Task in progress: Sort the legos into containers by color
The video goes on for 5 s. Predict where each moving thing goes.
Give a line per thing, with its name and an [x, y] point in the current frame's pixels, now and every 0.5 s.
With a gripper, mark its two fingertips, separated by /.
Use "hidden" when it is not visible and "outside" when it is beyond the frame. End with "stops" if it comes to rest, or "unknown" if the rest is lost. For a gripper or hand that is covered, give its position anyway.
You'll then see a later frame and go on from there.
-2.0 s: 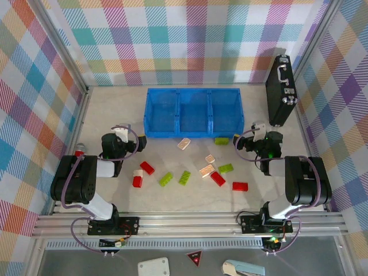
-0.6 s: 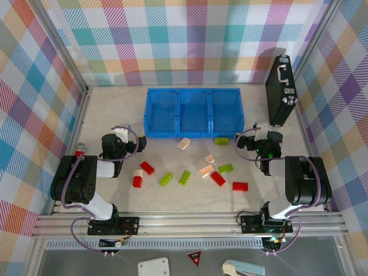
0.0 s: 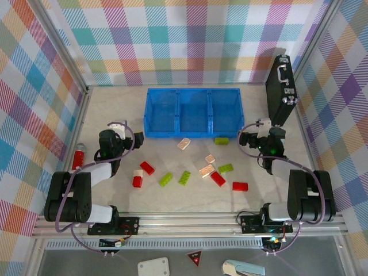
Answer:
robot's left gripper: [121, 131]/[140, 132] [118, 131]/[136, 127] [116, 126]/[135, 120] [117, 132]/[137, 130] stops
robot's right gripper: [241, 131]/[259, 130] [237, 137]/[255, 136] [231, 141]/[249, 143] [217, 144]/[235, 145] [214, 163]/[229, 162] [214, 179]/[226, 177] [216, 186]/[225, 183] [215, 186]/[222, 183] [216, 186]/[222, 183] [215, 180]/[221, 177] [218, 159]/[225, 158]

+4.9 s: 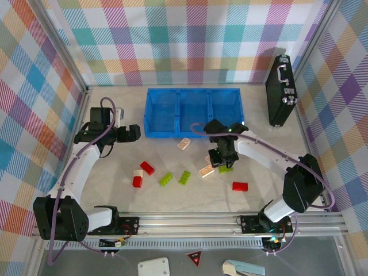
robot's right gripper: [217, 164]/[223, 163] [221, 141]/[227, 140] [222, 125]/[228, 124] [222, 124]/[227, 123] [221, 126]/[228, 125] [221, 123]/[229, 122] [224, 124]/[233, 123] [224, 139]/[233, 138] [221, 151]/[231, 150] [219, 154]/[229, 153] [220, 159]/[229, 157]

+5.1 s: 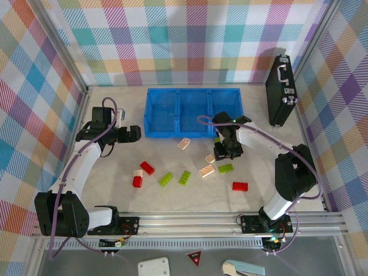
robot's right gripper: [220, 159]/[230, 157] [220, 167]/[233, 164] [219, 173]/[234, 169] [220, 173]/[233, 169] [220, 173]/[232, 169] [218, 165]/[229, 161] [205, 150]/[216, 146] [189, 135]/[201, 134] [184, 124]/[196, 124] [188, 126]/[199, 125] [190, 128]/[201, 128]

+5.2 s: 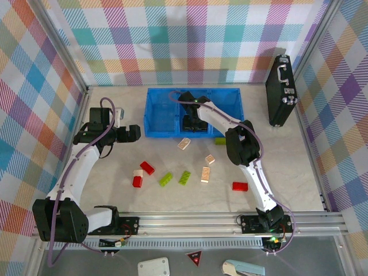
red lego brick: [147, 168] [147, 168] [147, 168] [147, 168] [147, 168] [147, 168] [147, 168] [149, 171] [152, 174] [151, 174] [152, 168]
robot's left gripper: [117, 132]/[137, 131] [117, 132]/[137, 131] [117, 133]/[137, 132] [117, 133]/[137, 132] [124, 135]/[143, 133] [140, 150]/[159, 150] [140, 162]/[158, 164] [140, 164]/[157, 164] [144, 167]/[158, 167] [147, 171]/[155, 171] [148, 167]/[154, 167]
robot's right gripper: [189, 128]/[201, 129] [190, 128]/[204, 128] [190, 119]/[204, 119] [191, 129]/[207, 128] [203, 148]/[219, 147] [210, 161]/[226, 161] [212, 167]/[227, 166] [212, 167]/[227, 166] [212, 167]/[227, 166] [213, 165]/[227, 165] [226, 161]/[241, 161]

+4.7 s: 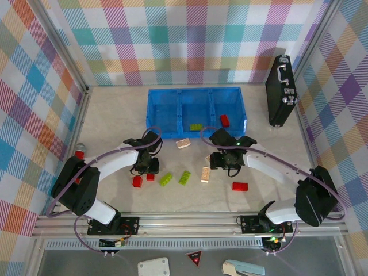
red lego brick: [151, 174] [156, 163] [170, 146] hidden hidden hidden hidden hidden hidden [231, 122] [231, 122]
robot's left gripper: [148, 171]/[154, 171] [151, 160]/[157, 160] [173, 139]/[177, 139] [205, 122]/[209, 122] [216, 116]/[220, 116] [226, 114]/[231, 114] [233, 112]/[237, 112] [231, 113]/[240, 113] [228, 116]/[238, 117] [211, 112]/[222, 112] [180, 119]/[191, 119]
robot's right gripper: [215, 164]/[229, 164] [237, 156]/[252, 158] [243, 155]/[258, 159] [244, 155]/[257, 159] [247, 155]/[260, 160] [247, 155]/[261, 159] [248, 155]/[261, 160] [248, 155]/[261, 160] [247, 155]/[261, 160] [241, 158]/[254, 162] [233, 152]/[245, 155]

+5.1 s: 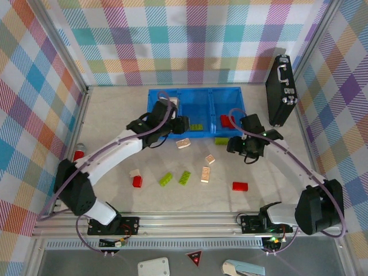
lime green lego brick: [221, 141] hidden hidden hidden hidden hidden hidden hidden hidden [194, 123] [194, 123]
robot's left gripper: [174, 121]/[185, 121] [147, 128]/[159, 128] [136, 129]/[149, 131] [134, 129]/[147, 132] stops
robot's right gripper: [231, 148]/[243, 152] [220, 143]/[235, 145] [215, 143]/[232, 144] [213, 141]/[228, 141] [214, 141]/[227, 141] [207, 146]/[219, 145] [196, 139]/[209, 138] [189, 125]/[202, 124] [189, 120]/[201, 120] stops

